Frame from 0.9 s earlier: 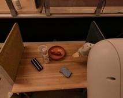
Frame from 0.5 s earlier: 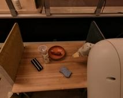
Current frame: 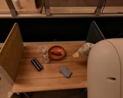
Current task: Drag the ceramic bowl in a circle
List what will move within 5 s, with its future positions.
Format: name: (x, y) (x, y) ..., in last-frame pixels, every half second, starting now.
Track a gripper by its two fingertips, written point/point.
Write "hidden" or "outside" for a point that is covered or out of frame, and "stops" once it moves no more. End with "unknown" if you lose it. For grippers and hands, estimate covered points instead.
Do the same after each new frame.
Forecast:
robot's right gripper: (81, 51)/(73, 57) (81, 51)/(73, 57) (81, 51)/(73, 57) (82, 48)/(73, 55) (78, 43)/(70, 50) (70, 42)/(63, 49) (70, 43)/(63, 50) (67, 46)/(61, 52) (65, 48)/(61, 52) (63, 50)/(62, 50) (62, 49)/(62, 50)

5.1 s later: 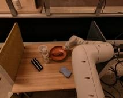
red-brown ceramic bowl: (58, 54) (63, 51) (62, 51) (59, 54) (65, 55) (64, 52) (58, 53) (56, 55) (63, 54) (65, 53) (61, 54)
dark red wrapped snack bar: (57, 54) (62, 53) (62, 54) (59, 57) hidden hidden hidden (54, 59) hidden hidden hidden
small bottle with white cap: (46, 56) (46, 56) (46, 56) (46, 56) (46, 56) (46, 56) (44, 57) (42, 58) (42, 58) stops
robot's right gripper: (63, 49)/(62, 49) (69, 46)/(68, 46) (63, 45)/(63, 45) (62, 49)/(61, 49) (69, 51)/(69, 52) (69, 47)/(69, 47) (60, 47)/(59, 47) (59, 50)/(59, 51) (69, 50)/(69, 50) (68, 47)/(67, 47) (63, 45)/(60, 49)

